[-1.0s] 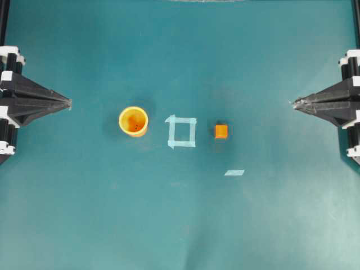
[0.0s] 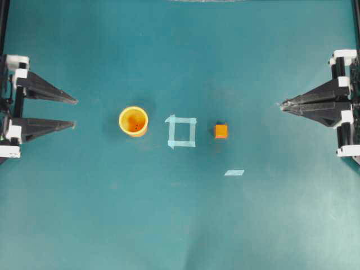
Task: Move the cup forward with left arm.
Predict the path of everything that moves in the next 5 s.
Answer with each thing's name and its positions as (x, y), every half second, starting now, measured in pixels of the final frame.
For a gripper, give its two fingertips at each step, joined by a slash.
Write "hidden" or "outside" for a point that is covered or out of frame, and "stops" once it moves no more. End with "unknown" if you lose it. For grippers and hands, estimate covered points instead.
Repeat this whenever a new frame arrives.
orange plastic cup: (133, 121) (133, 121) (133, 121) (133, 121) (133, 121) (135, 121) (137, 122) (139, 139) (136, 173) (127, 218) (120, 242)
robot's left gripper: (79, 97)/(76, 127) (104, 102)/(101, 141) (107, 93)/(110, 130) (114, 109)/(115, 144) (130, 110)/(131, 144) (142, 106)/(144, 141) (144, 108)/(145, 138) (147, 126)/(145, 155) (146, 160)/(139, 190) (137, 205)/(123, 235) (131, 241)/(112, 269)

